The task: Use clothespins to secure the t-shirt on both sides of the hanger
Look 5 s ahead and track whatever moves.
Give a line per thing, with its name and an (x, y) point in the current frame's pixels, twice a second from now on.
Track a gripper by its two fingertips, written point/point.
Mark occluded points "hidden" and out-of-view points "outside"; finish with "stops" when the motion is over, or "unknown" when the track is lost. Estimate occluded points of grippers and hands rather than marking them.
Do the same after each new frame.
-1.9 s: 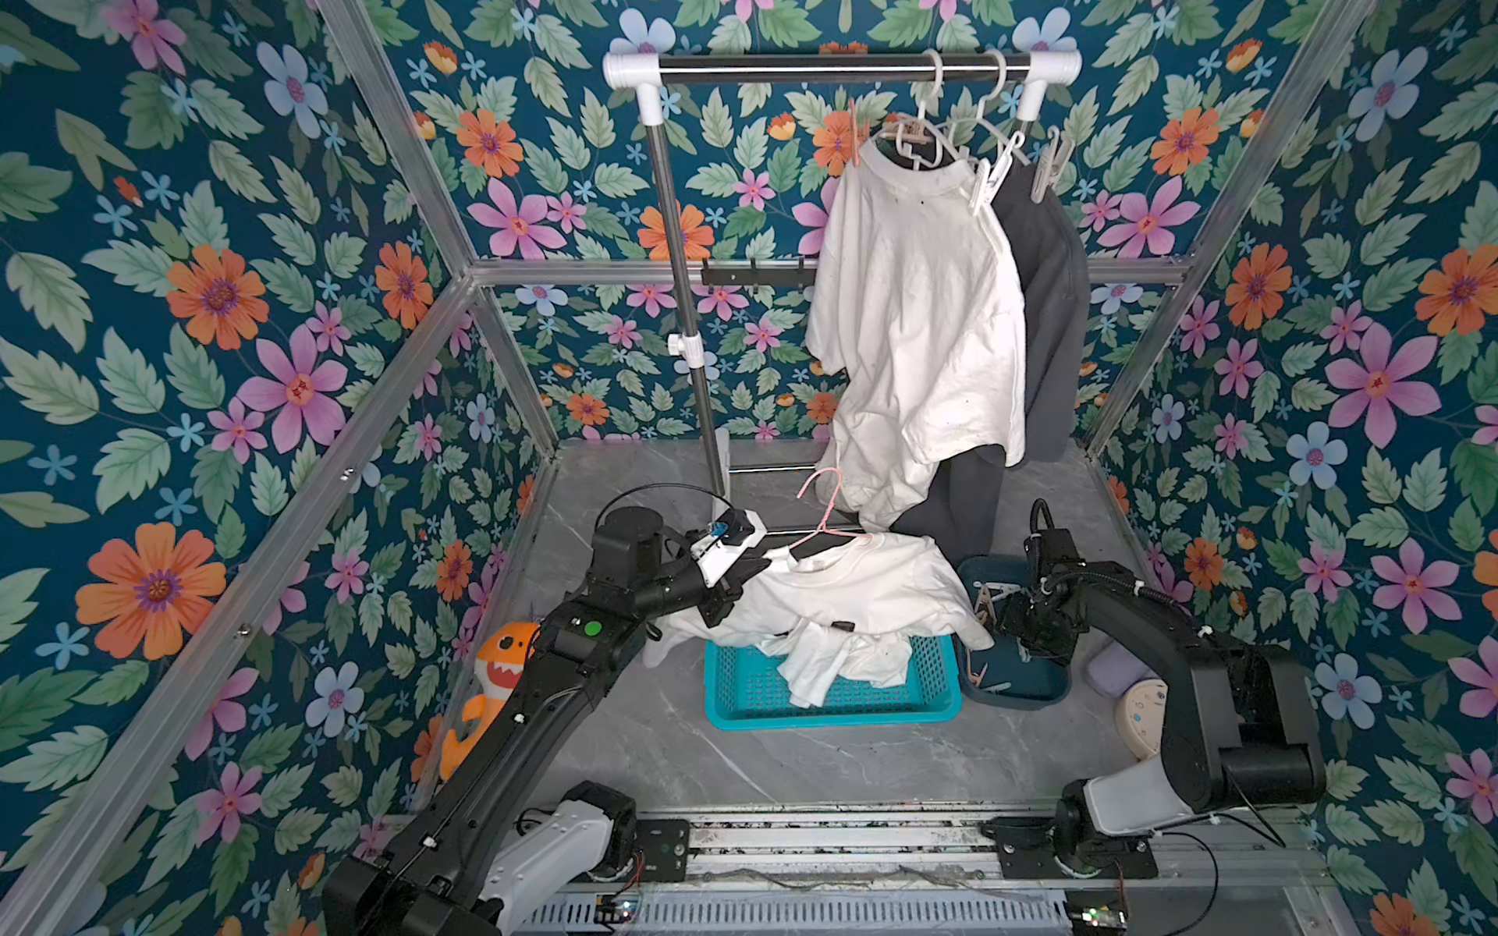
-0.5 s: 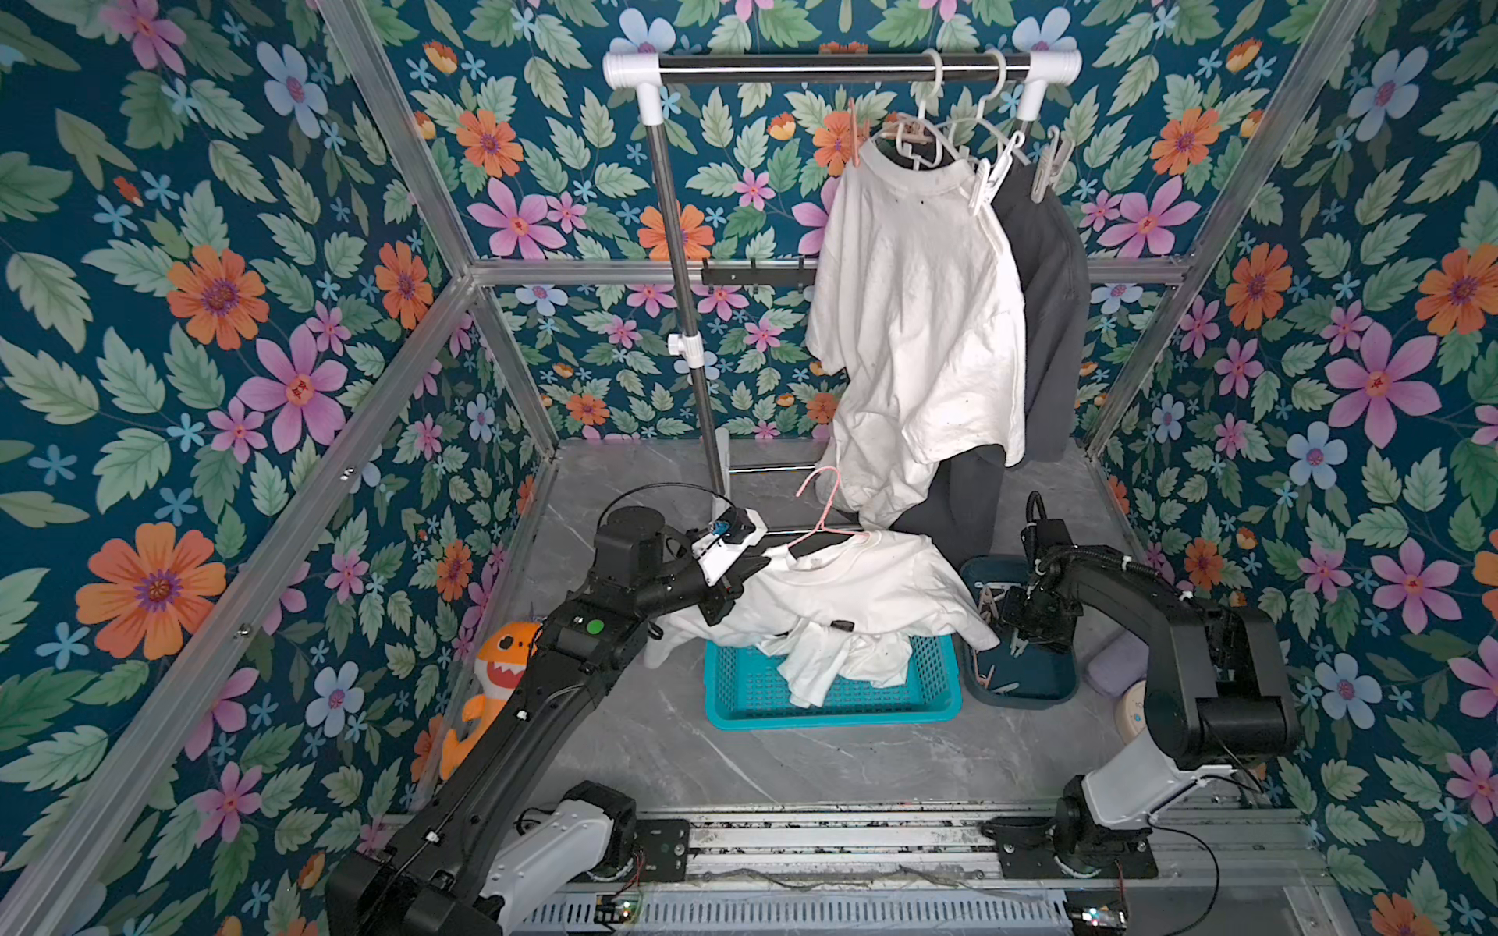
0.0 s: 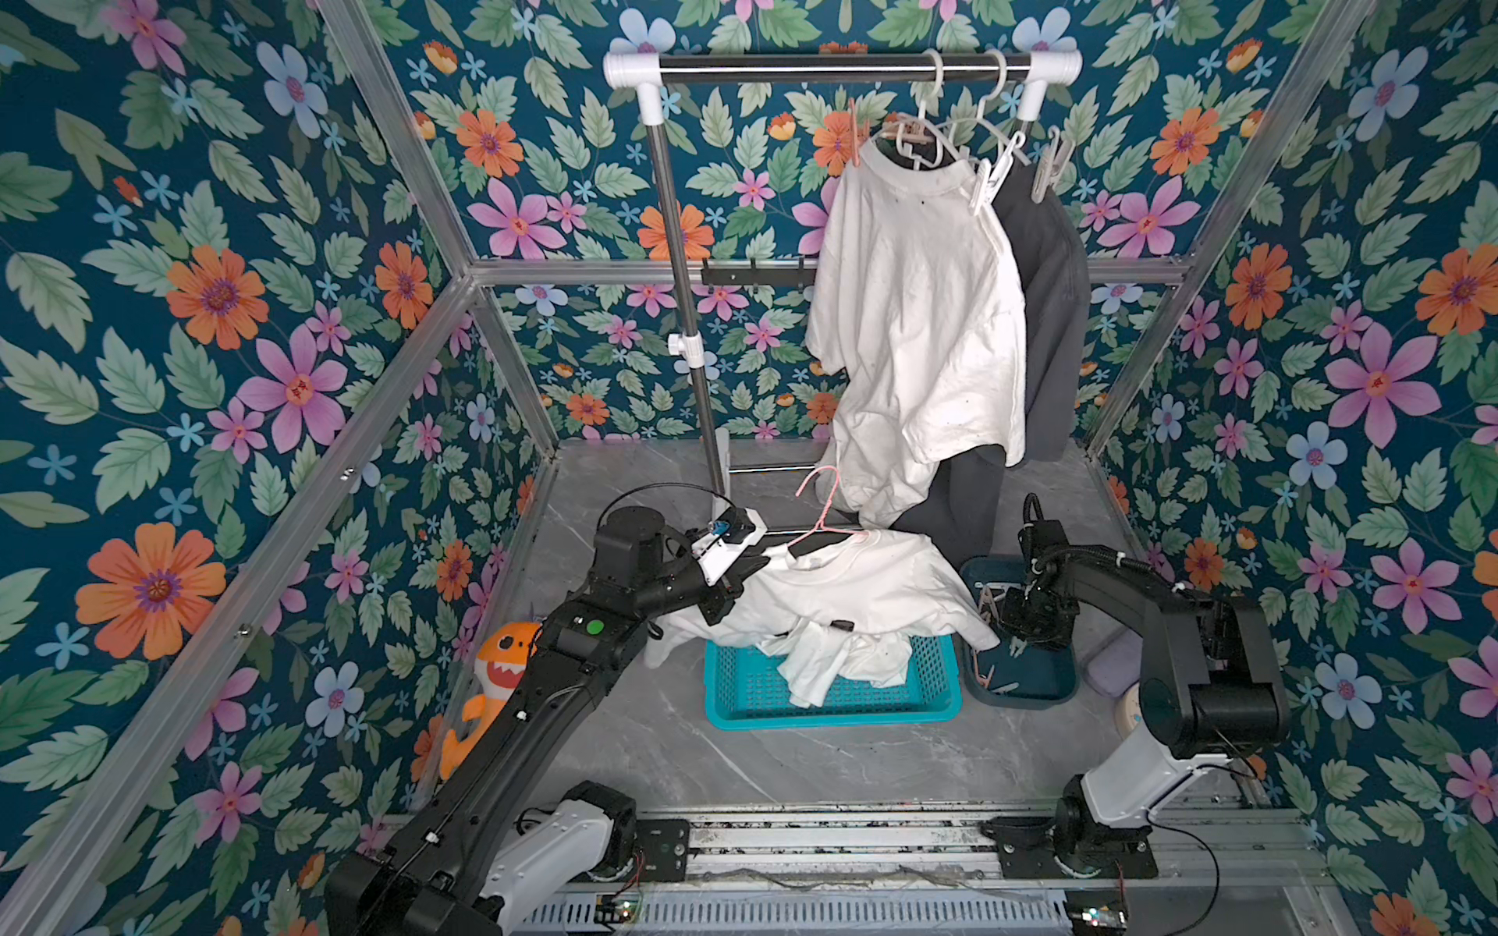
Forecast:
mint green clothespin: (1018, 646) (1016, 646) (1016, 645) (1016, 644) (1016, 646) (1014, 651) (1010, 657) (1011, 653) (1019, 606) (988, 548) (952, 499)
robot's right gripper: (1008, 638)/(1032, 647) (1003, 647)/(1023, 654) (1005, 639)/(1040, 654) (1003, 630)/(1032, 644) (1010, 633)/(1027, 641) (1012, 641)/(1022, 645) (1008, 649)/(1016, 652) (1011, 638)/(1018, 641) (1027, 595)/(1035, 597) (993, 531)/(999, 531) (947, 483)/(950, 480)

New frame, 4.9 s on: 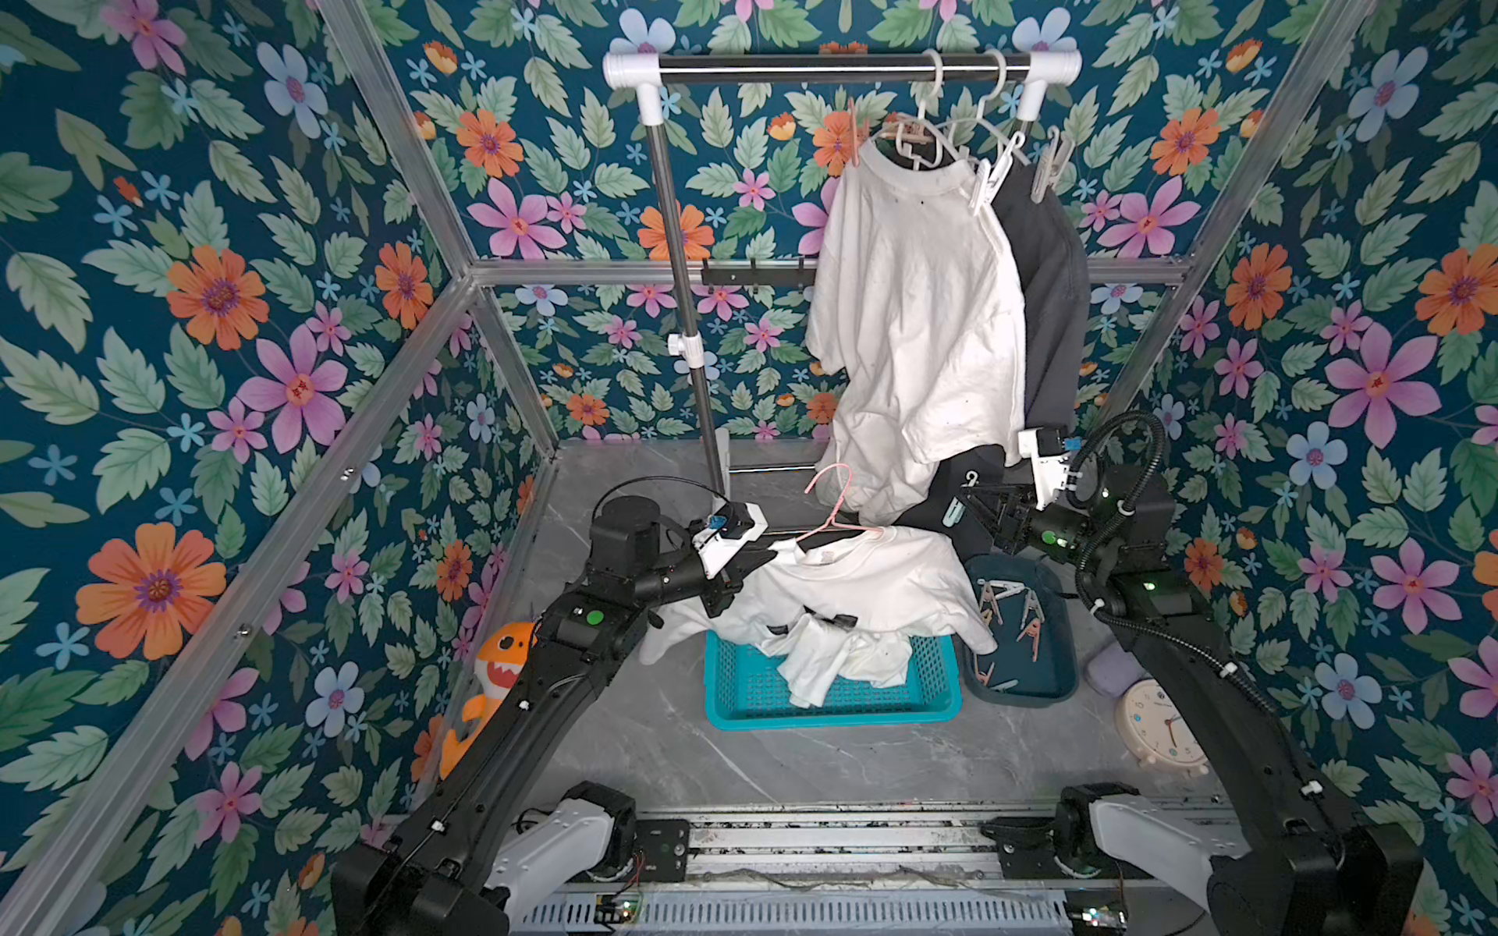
pink hanger: (833, 529) (831, 516) (831, 510) (828, 505) stops
mint green clothespin: (957, 503) (937, 486) (927, 480) (924, 478) (919, 481) (912, 489) (910, 495) (912, 491) (913, 489) stops
robot's left gripper: (773, 548)/(775, 552) (765, 533)/(767, 537) (764, 533)/(766, 537) (762, 528)/(764, 532) (760, 524)/(762, 529) (759, 522)/(760, 526) stops
robot's right gripper: (959, 491)/(963, 489) (937, 466)/(939, 462) (929, 467)/(929, 461) (927, 460)/(925, 456) (920, 467)/(918, 463) (912, 475)/(910, 471) (912, 484)/(910, 480) (917, 486)/(912, 477) (929, 501)/(929, 466) (930, 511)/(945, 470) (934, 537)/(955, 502)

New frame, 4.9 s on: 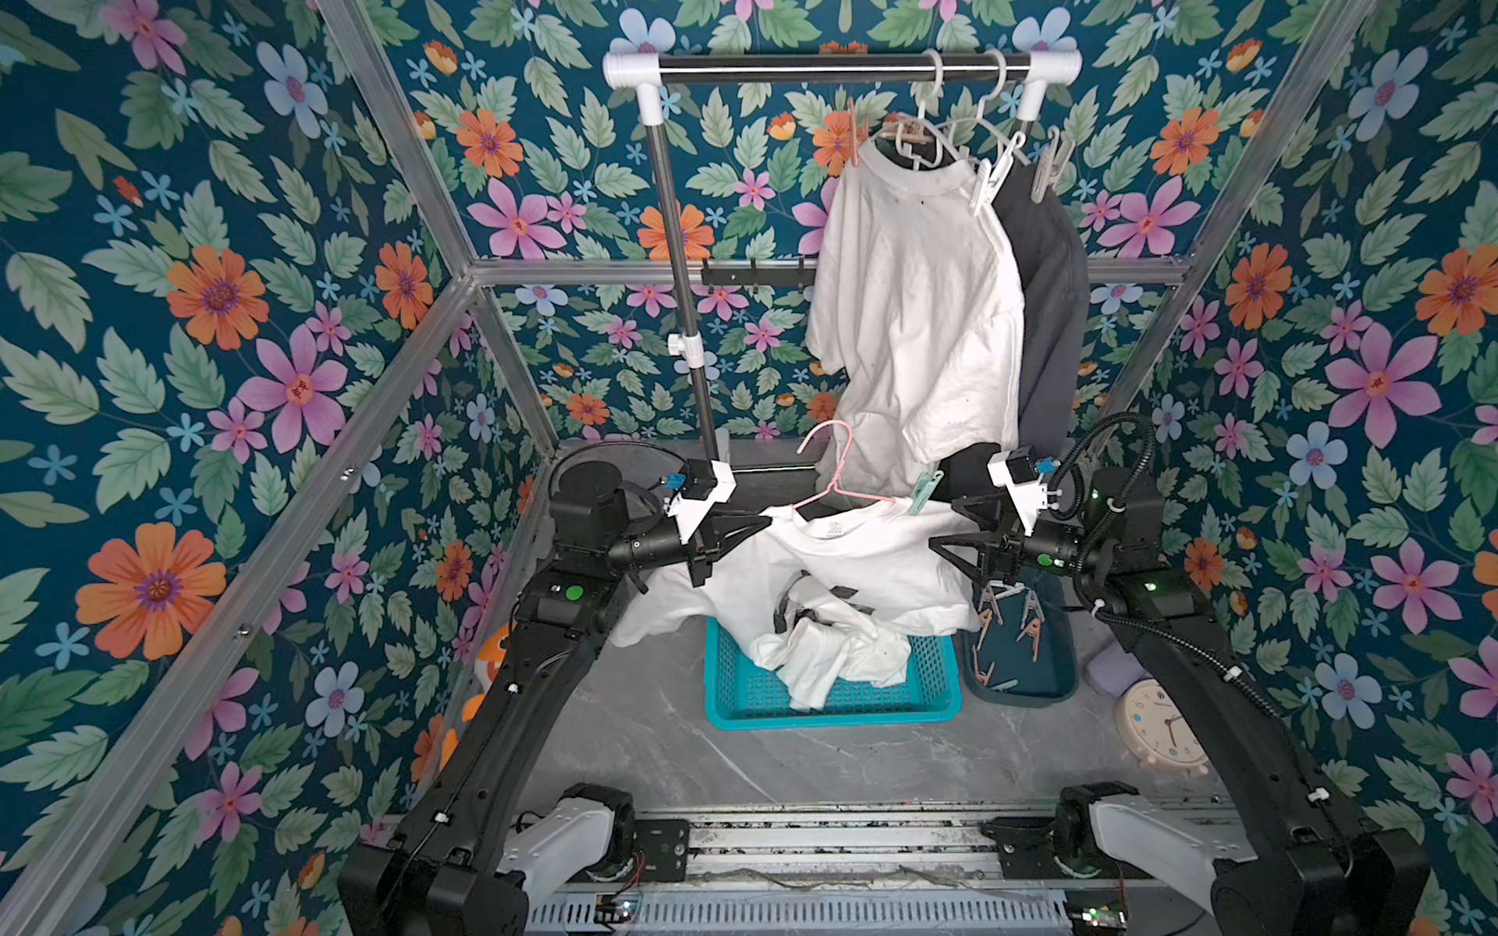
white t-shirt with black print: (819, 585) (816, 589) (812, 593) (811, 594) (839, 566) stops
pink hanger: (836, 498) (834, 500) (830, 498) (826, 495) (844, 457) (852, 446) (847, 457) (841, 463) (838, 459) (840, 450) (848, 451)
mint green clothespin: (925, 491) (923, 497) (925, 504) (926, 512) (944, 497) (957, 494) (956, 504) (954, 508) (951, 499) (949, 483) (956, 474)
robot's left gripper: (768, 513)/(770, 517) (767, 517)/(769, 522) (766, 511)/(768, 516) (763, 506)/(765, 511) (751, 492)/(774, 536) (720, 459)/(748, 499) (714, 453)/(741, 492) (705, 452)/(733, 491) (719, 472)/(737, 498) (727, 486)/(730, 489) (731, 494)/(734, 498)
robot's right gripper: (931, 539)/(953, 504) (929, 518)/(943, 490) (914, 532)/(918, 517) (920, 531)/(921, 529) (942, 508)/(942, 506) (955, 508)/(955, 507) (952, 522)/(952, 520) (948, 527)/(948, 526) (944, 515)/(943, 513) (942, 499)/(942, 498) (941, 505)/(950, 473)

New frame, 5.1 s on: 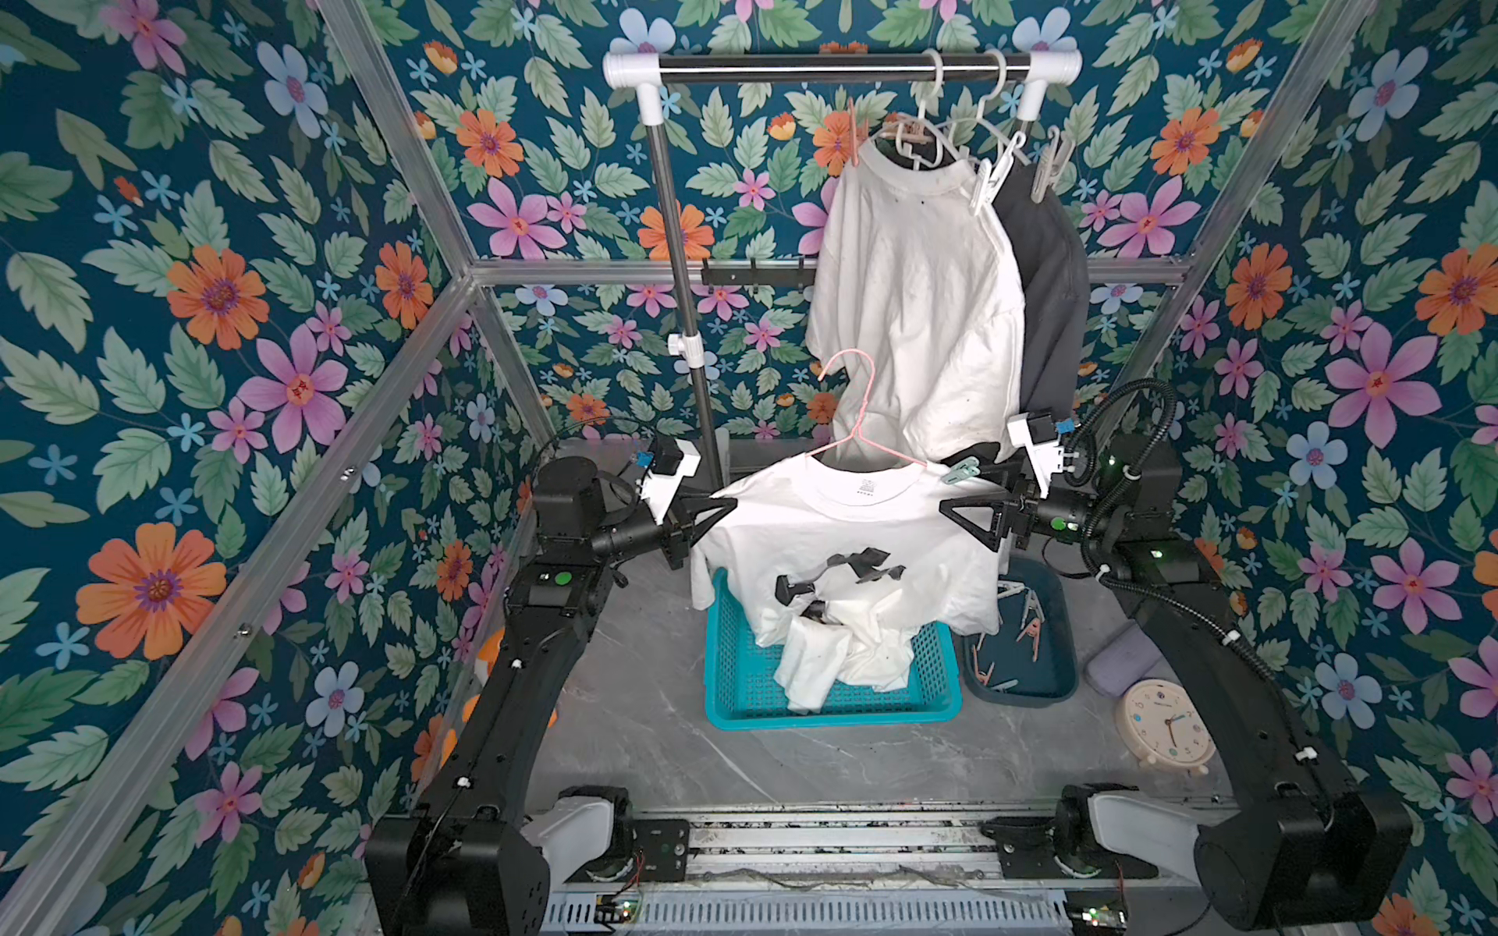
pink hanger: (850, 452) (838, 445) (826, 438) stops
mint green clothespin: (957, 473) (930, 448) (903, 424) stops
robot's right gripper: (942, 503)/(959, 475) (997, 505)/(1047, 510) (1018, 573)/(1069, 596) (1016, 638)/(1070, 667) (999, 641)/(1046, 671) (983, 628)/(1024, 656) (970, 596)/(1010, 620) (990, 601)/(1035, 622) (991, 596)/(1035, 614) (987, 621)/(1032, 641) (995, 618)/(1032, 632)

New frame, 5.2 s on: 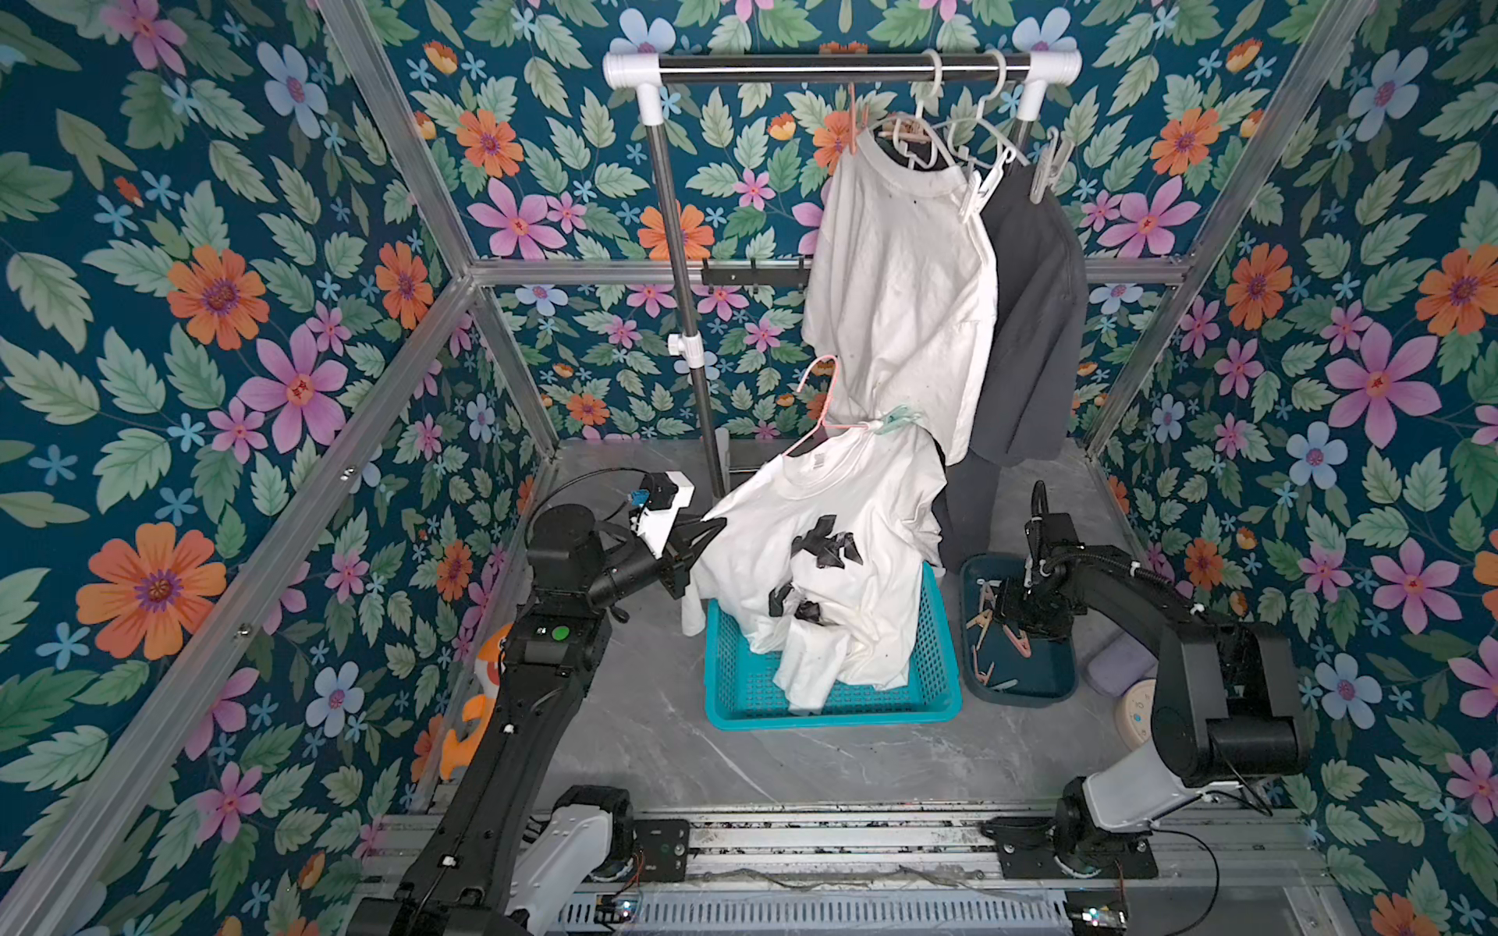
pink hanger: (822, 438) (822, 438) (822, 438) (822, 438) (824, 438) (824, 438) (825, 438) (831, 438) (846, 440) (861, 444) (868, 450)
mint green clothespin: (894, 419) (896, 419) (896, 419) (897, 419) (899, 419) (899, 419) (900, 419) (906, 420) (921, 423) (935, 430) (941, 438)
salmon pink clothespin: (1016, 639) (1014, 641) (1010, 641) (1009, 646) (1009, 649) (1012, 652) (1016, 640) (1017, 605) (1005, 538) (939, 493) (874, 459)
robot's left gripper: (722, 517)/(724, 519) (723, 516)/(725, 519) (724, 517)/(726, 519) (723, 517)/(725, 520) (724, 517)/(726, 520) (724, 517)/(726, 520) (724, 517)/(726, 520) (730, 516)/(732, 519) (749, 512)/(751, 515) (764, 504)/(766, 506) (776, 502)/(778, 504)
robot's right gripper: (996, 621)/(1032, 633) (994, 630)/(1024, 637) (994, 631)/(1019, 636) (999, 641)/(1021, 646) (1002, 642)/(1016, 645) (1006, 649)/(1016, 652) (1010, 637)/(1021, 640) (1019, 600)/(1030, 603) (1000, 539)/(1011, 540) (928, 496)/(936, 491) (867, 455)/(872, 447)

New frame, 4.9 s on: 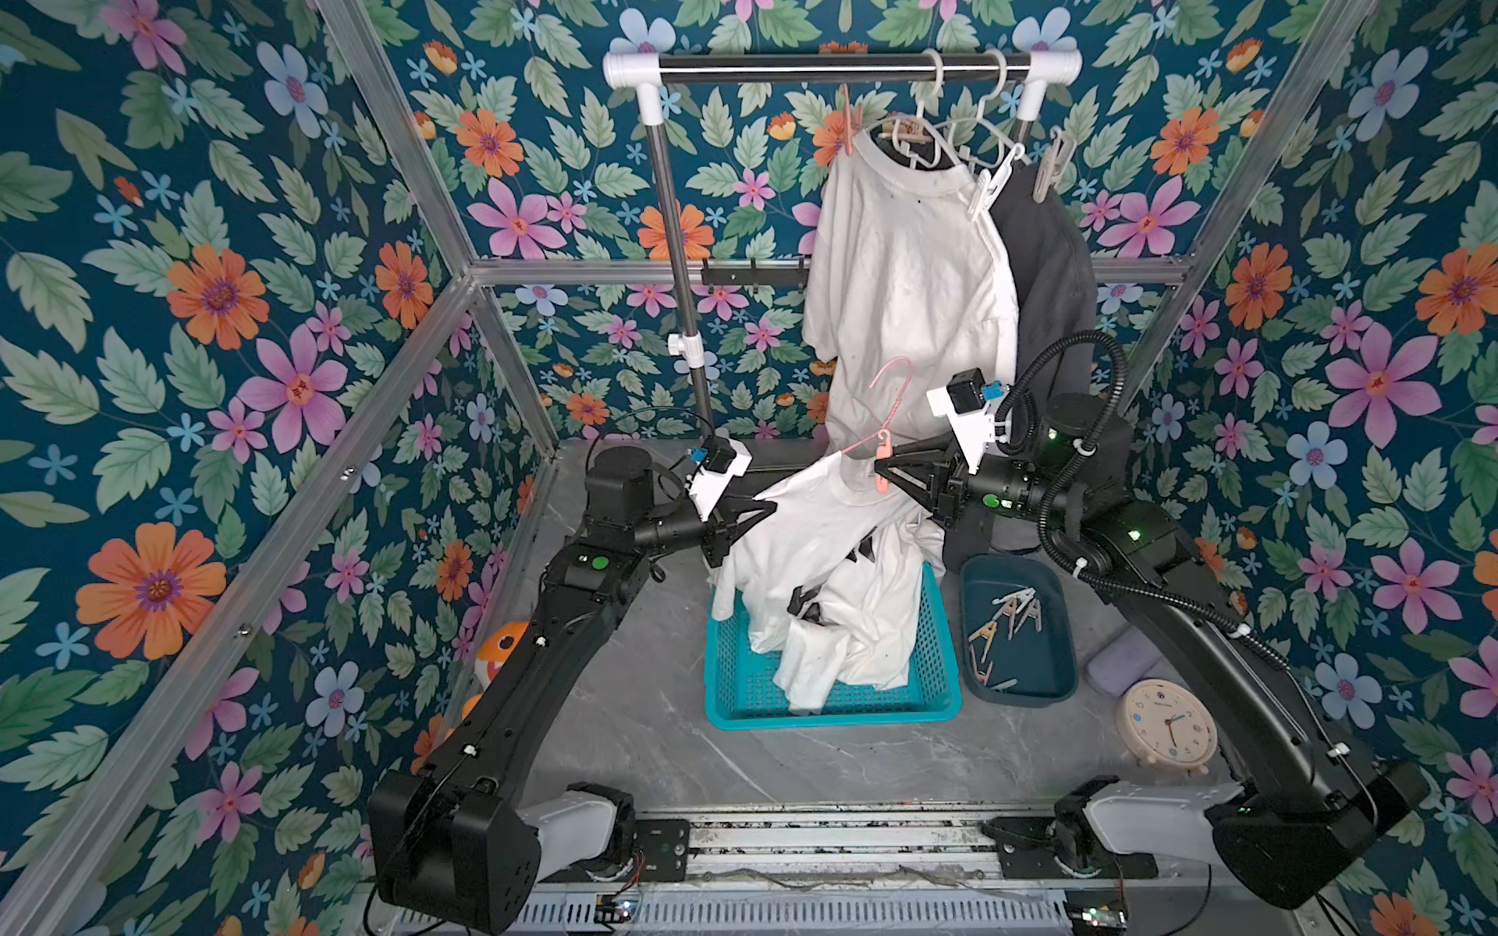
salmon pink clothespin: (882, 461) (841, 453) (810, 458) (797, 457) (791, 459) (784, 461) (786, 462) (788, 467) stops
robot's right gripper: (877, 462)/(883, 455) (836, 452)/(837, 442) (806, 461)/(806, 451) (792, 461)/(792, 452) (781, 473)/(781, 463) (781, 466)/(782, 456) (781, 460)/(782, 450) (784, 473)/(784, 463) (791, 481)/(791, 471) (791, 493)/(796, 448) (824, 512)/(830, 460)

